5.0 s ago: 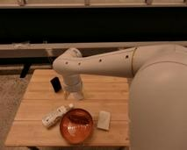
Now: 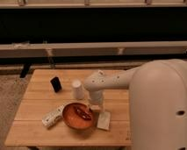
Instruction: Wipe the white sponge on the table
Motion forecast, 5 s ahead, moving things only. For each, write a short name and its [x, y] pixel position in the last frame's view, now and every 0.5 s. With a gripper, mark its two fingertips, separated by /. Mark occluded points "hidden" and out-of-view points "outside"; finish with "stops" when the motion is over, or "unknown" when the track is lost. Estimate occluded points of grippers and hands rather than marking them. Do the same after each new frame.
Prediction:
white sponge: [104, 121] [104, 121] [105, 117] [107, 117] [108, 117] [110, 117] [111, 118] [112, 118] [112, 117] [113, 115] [113, 112]
orange ceramic bowl: [78, 116] [78, 114] [83, 110] [85, 108] [87, 107] [90, 105] [92, 104] stops
dark red snack bar: [83, 113] [83, 112] [89, 109] [91, 108] [93, 107] [95, 106] [97, 105] stops
robot's right gripper: [87, 108]/[103, 108] [88, 108]/[103, 109] [93, 108]/[100, 108] [98, 103]/[115, 103] [101, 105]/[119, 103] [106, 107]/[124, 103] [104, 116]/[121, 109] [104, 116]/[121, 110] [109, 114]/[115, 112] [111, 111]/[112, 111] [111, 109]/[112, 109]

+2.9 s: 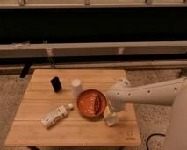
white sponge: [111, 118] [112, 118] [112, 117] [113, 115] [113, 113] [114, 110] [114, 110] [114, 109] [114, 108] [114, 107] [113, 106]
robot's right gripper: [104, 115]/[122, 108] [104, 117]/[121, 110] [108, 115]/[116, 112] [111, 112]/[112, 112] [111, 110]/[112, 109] [113, 107]/[114, 106] [113, 105]/[114, 104] [113, 104]/[114, 103] [113, 103]/[114, 102] [112, 102]/[113, 102] [112, 102]/[113, 101]

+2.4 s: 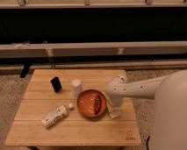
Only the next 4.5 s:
white sponge: [114, 111] [114, 110] [114, 109] [114, 108] [114, 107] [113, 106] [113, 105] [113, 104] [113, 103] [113, 102]
robot's right gripper: [112, 107]/[113, 107] [113, 105]/[114, 105] [113, 104]/[114, 103] [113, 103]/[114, 103] [112, 102]/[114, 102] [112, 102]/[113, 101] [111, 101]/[113, 101] [111, 100]/[112, 100] [111, 100]/[112, 99] [112, 99]/[113, 98]

